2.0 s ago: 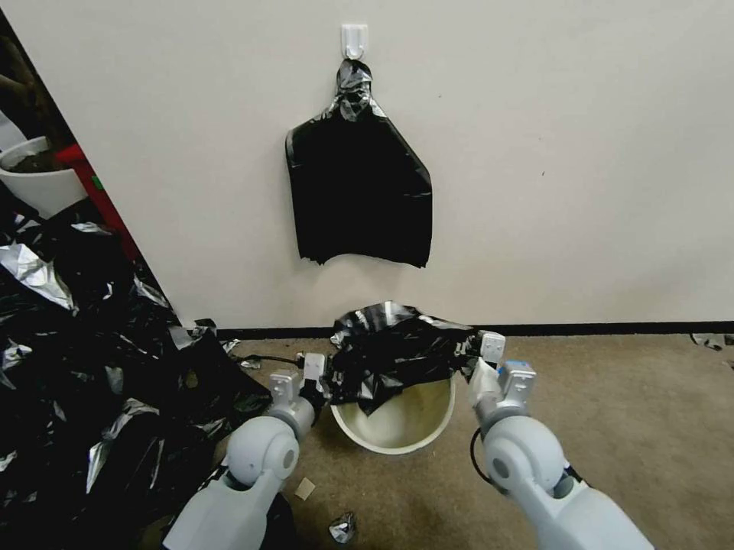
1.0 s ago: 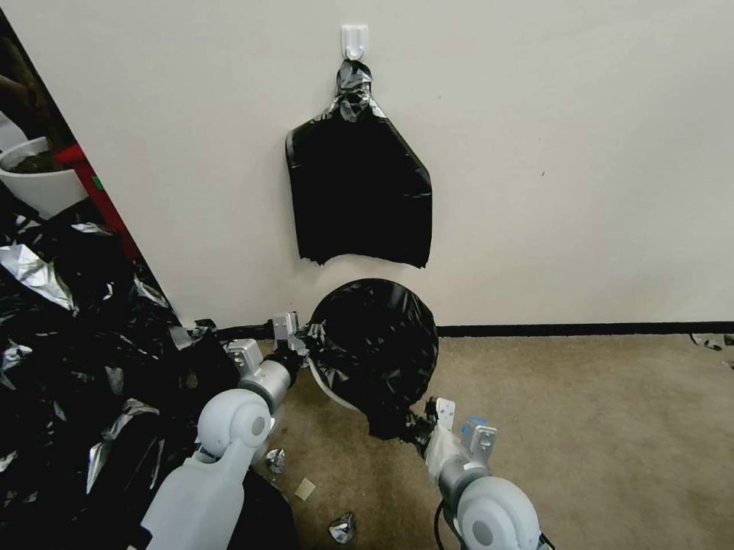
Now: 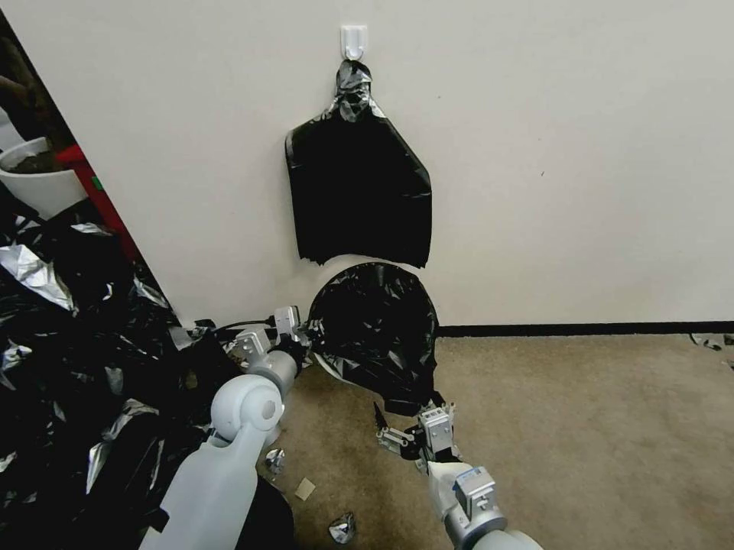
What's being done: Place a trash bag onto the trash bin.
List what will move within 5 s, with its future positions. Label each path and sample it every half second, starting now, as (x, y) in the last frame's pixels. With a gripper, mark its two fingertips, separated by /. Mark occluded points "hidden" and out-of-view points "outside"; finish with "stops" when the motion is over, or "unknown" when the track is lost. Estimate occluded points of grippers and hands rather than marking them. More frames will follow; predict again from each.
black trash bag: (375, 332) (376, 330) (376, 330) (389, 332) (382, 334) (375, 336) (380, 347) (389, 353) (401, 359) (410, 366) (406, 366)
white trash bin: (374, 330) (375, 328) (375, 329) (388, 332) (381, 331) (374, 329) (381, 341) (390, 349) (401, 358) (408, 366) (404, 364)
robot's left gripper: (323, 314)/(325, 313) (325, 313)/(327, 312) (322, 312)/(324, 312) (339, 325)/(340, 325) (330, 317)/(331, 317) (323, 314)/(324, 314) (330, 324)/(332, 324) (335, 326)/(336, 326) (342, 327)/(344, 327) (354, 330)/(355, 330) (347, 327)/(349, 328)
robot's right gripper: (424, 387)/(375, 405) (411, 384)/(386, 392) (367, 410)/(367, 410) (404, 385)/(403, 385) (387, 421)/(373, 432) (386, 428)/(366, 480) (387, 344)/(354, 386) (406, 340)/(383, 334) (404, 347)/(404, 347) (429, 346)/(429, 346) (408, 355)/(408, 355)

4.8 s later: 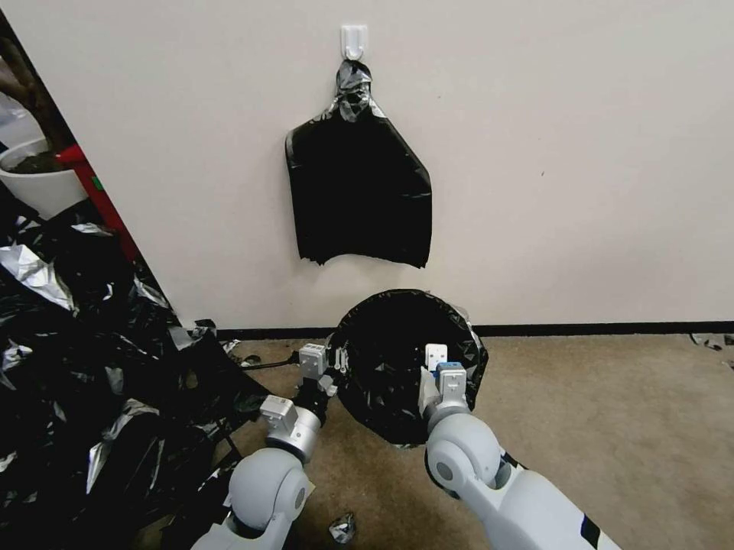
black trash bag: (407, 366) (405, 366) (403, 364) (401, 362) (399, 367) (400, 367) (406, 370) (405, 370) (382, 386) (375, 400) (374, 412)
white trash bin: (405, 364) (404, 364) (402, 363) (399, 361) (398, 367) (399, 367) (405, 369) (404, 369) (382, 381) (375, 394) (373, 406)
robot's left gripper: (348, 328)/(349, 328) (348, 327)/(349, 327) (346, 327)/(348, 327) (343, 328)/(344, 328) (344, 331)/(345, 331) (344, 331)/(345, 331) (348, 332)/(349, 332) (351, 333)/(353, 333) (329, 351)/(330, 351) (314, 393)/(320, 391) (277, 361)/(310, 351)
robot's right gripper: (415, 351)/(415, 351) (419, 357)/(407, 357) (405, 359)/(369, 356) (429, 347)/(385, 347) (403, 341)/(362, 338) (378, 364)/(361, 364) (388, 366)/(388, 366) (394, 355)/(393, 355) (400, 335)/(374, 340) (448, 270)/(390, 284) (505, 276)/(448, 273)

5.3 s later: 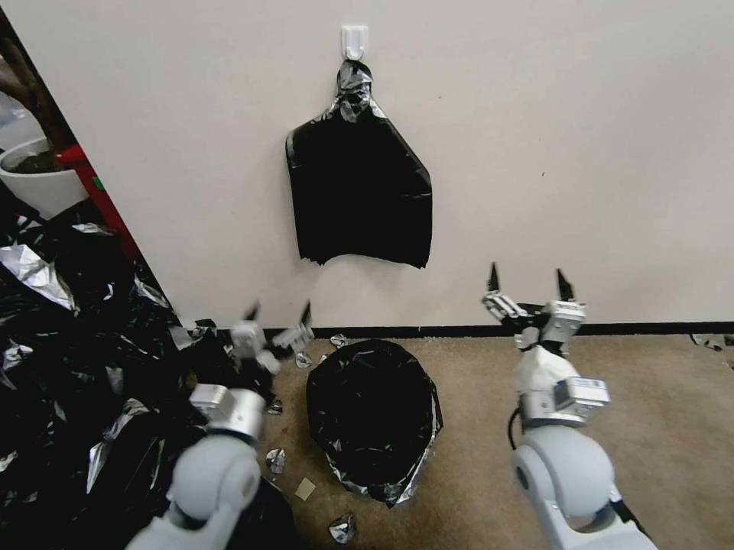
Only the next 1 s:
robot's left gripper: (262, 308)/(310, 306) (228, 264)/(281, 269) (228, 266)/(281, 270)
robot's right gripper: (555, 272)/(493, 265) (575, 278)/(511, 272) (574, 278)/(510, 272)

